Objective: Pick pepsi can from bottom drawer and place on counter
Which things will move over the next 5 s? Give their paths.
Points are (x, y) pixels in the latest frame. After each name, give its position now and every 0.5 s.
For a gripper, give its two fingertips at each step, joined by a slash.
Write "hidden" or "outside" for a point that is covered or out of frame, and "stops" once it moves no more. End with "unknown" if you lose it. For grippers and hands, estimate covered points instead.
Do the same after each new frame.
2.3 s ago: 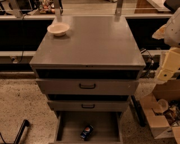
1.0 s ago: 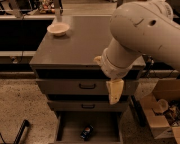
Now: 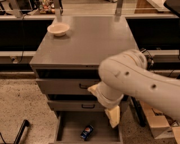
robot gripper: (88, 89)/(114, 127) (90, 93)/(116, 126) (91, 106)/(120, 133) (93, 110)/(122, 135) (95, 112)/(123, 134) (96, 112)/(123, 132) (96, 114)/(123, 130) (95, 113)/(121, 130) (94, 112)/(117, 128) (91, 111)/(112, 126) (89, 117)/(107, 130)

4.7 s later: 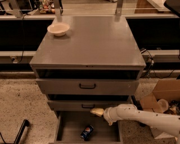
robot gripper: (91, 111)/(110, 125) (89, 117)/(108, 130) (87, 118)/(106, 130) (85, 119)/(103, 131) (85, 120)/(103, 130) (84, 124)/(101, 135) (84, 125)/(98, 140) (85, 123)/(99, 139) (86, 122)/(98, 138) (85, 122)/(97, 138) (85, 121)/(96, 137)

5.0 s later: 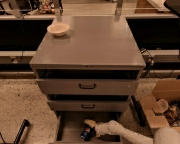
blue pepsi can: (87, 133) (87, 133) (87, 133) (87, 133) (86, 133) (86, 133) (86, 133) (85, 132) (84, 131) (84, 129) (85, 127)
robot gripper: (85, 121)/(96, 137) (84, 122)/(95, 137) (83, 123)/(94, 137) (83, 126)/(92, 136) (83, 127)/(91, 136) (83, 127)/(91, 136) (84, 129)/(90, 136) (83, 128)/(90, 135) (83, 126)/(88, 134) (82, 124)/(88, 132) (84, 122)/(89, 129)

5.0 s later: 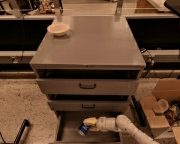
blue pepsi can: (85, 127) (85, 127) (85, 128) (89, 128) (93, 121) (96, 103) (99, 95) (101, 80) (104, 66) (104, 52) (98, 38)
robot gripper: (84, 122)/(89, 129) (84, 122)/(89, 129) (83, 124)/(89, 130) (86, 124)/(93, 129) (91, 116)/(98, 121) (92, 97)/(102, 104) (94, 89)/(105, 97) (96, 74)/(108, 82) (98, 60)/(111, 68) (98, 45)/(111, 54) (93, 31)/(105, 41)

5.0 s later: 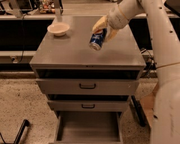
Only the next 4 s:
blue pepsi can: (98, 38) (102, 34) (108, 38) (106, 38) (106, 38) (107, 39) stops
robot gripper: (93, 31)/(105, 41) (98, 27)/(109, 38) (104, 30)/(115, 42) (99, 22)/(118, 43) (101, 19)/(121, 44) (105, 19)/(125, 45) (112, 18)/(131, 45) (116, 13)/(137, 42) (116, 8)/(138, 37)

